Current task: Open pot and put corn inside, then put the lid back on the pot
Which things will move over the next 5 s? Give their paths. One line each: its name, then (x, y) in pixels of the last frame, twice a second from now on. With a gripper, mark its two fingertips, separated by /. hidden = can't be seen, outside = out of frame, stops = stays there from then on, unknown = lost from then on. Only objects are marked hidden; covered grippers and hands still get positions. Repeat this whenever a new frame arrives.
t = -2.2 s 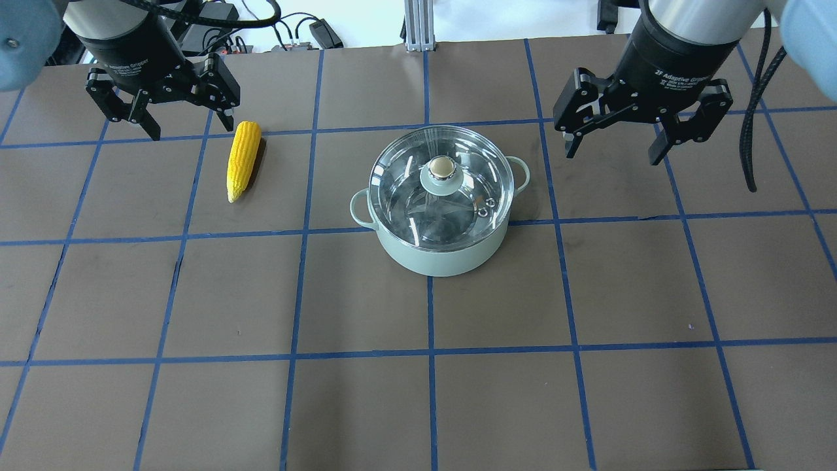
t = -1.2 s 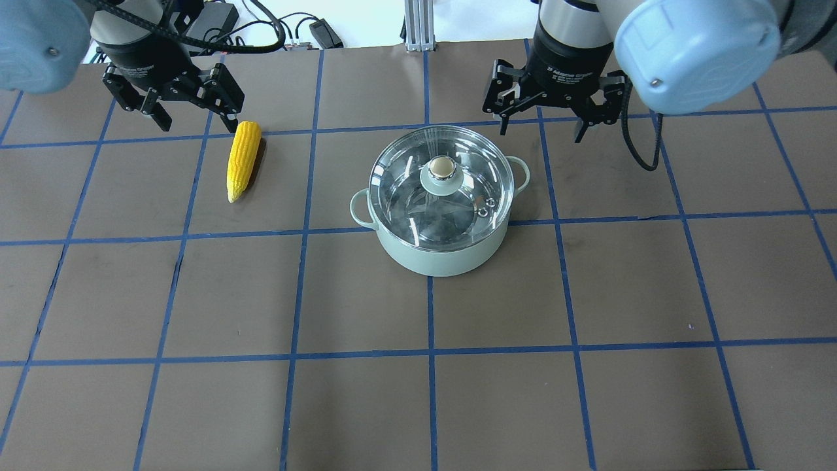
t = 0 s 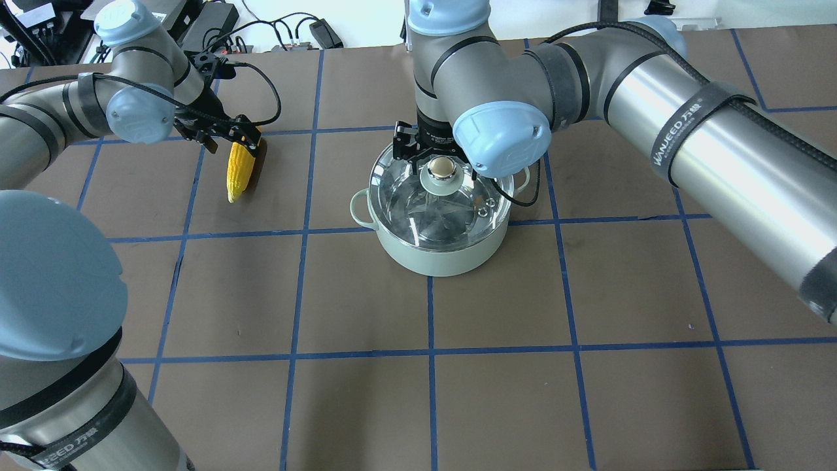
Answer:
yellow corn cob: (243, 161) (239, 156) (235, 151) (249, 144) (310, 131) (365, 151) (415, 178) (428, 194) (437, 199) (449, 199) (456, 196)
glass pot lid with knob: (441, 187) (446, 176) (450, 165) (476, 153) (551, 139) (567, 137) (571, 139) (576, 144) (577, 145) (576, 145) (551, 149)
robot's left gripper: (217, 151)/(256, 154) (229, 163)/(264, 165) (235, 162)/(252, 162) (234, 149)/(255, 147) (314, 140)/(317, 139) (388, 162)/(392, 162) (418, 186)/(421, 185) (429, 199)/(434, 199) (418, 195)/(455, 192) (397, 195)/(448, 191) (329, 162)/(383, 160)
robot's right gripper: (417, 173)/(470, 178) (421, 176)/(459, 179) (426, 171)/(455, 173) (461, 131)/(493, 134) (547, 115)/(584, 119) (553, 118)/(590, 121) (555, 119)/(592, 122) (560, 126)/(597, 127) (560, 128)/(598, 128) (560, 128)/(597, 128) (550, 125)/(586, 126)

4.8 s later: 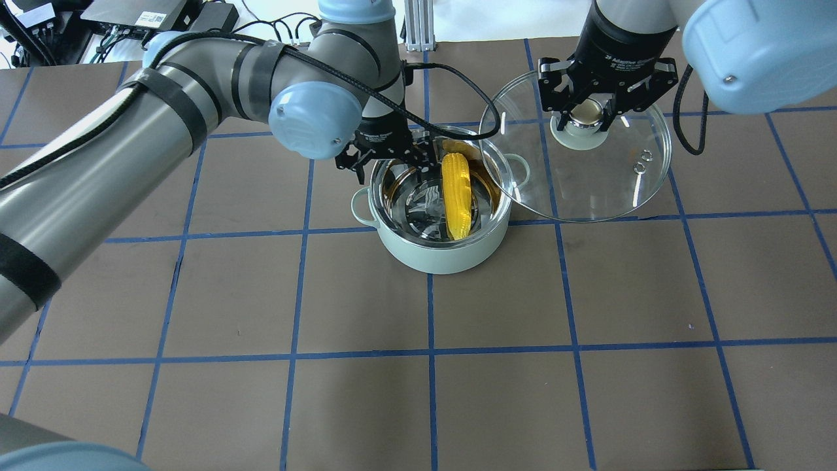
glass pot lid with knob: (575, 144) (517, 156) (458, 169) (445, 174) (444, 177) (443, 179) stops
robot's left gripper: (364, 180)/(417, 178) (268, 141)/(325, 136) (220, 123)/(282, 118) (210, 120)/(274, 115) (209, 125)/(273, 120) (209, 127)/(273, 123) (209, 127)/(273, 123) (201, 127)/(266, 124) stops
robot's right gripper: (559, 127)/(596, 127) (504, 124)/(538, 125) (436, 149)/(466, 152) (430, 160)/(459, 163) (431, 165)/(460, 168) (431, 166)/(459, 169) (430, 166)/(459, 169) stops

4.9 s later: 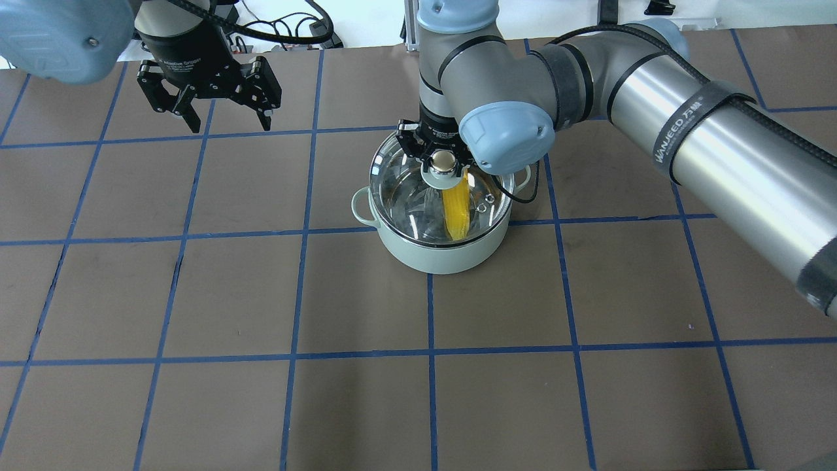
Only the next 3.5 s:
robot's right gripper: (426, 170)/(455, 174) (427, 172)/(456, 176) (427, 172)/(456, 176) (419, 169)/(466, 175) (416, 166)/(469, 173) (452, 133)/(514, 138) (519, 110)/(587, 117) (540, 126)/(611, 128)

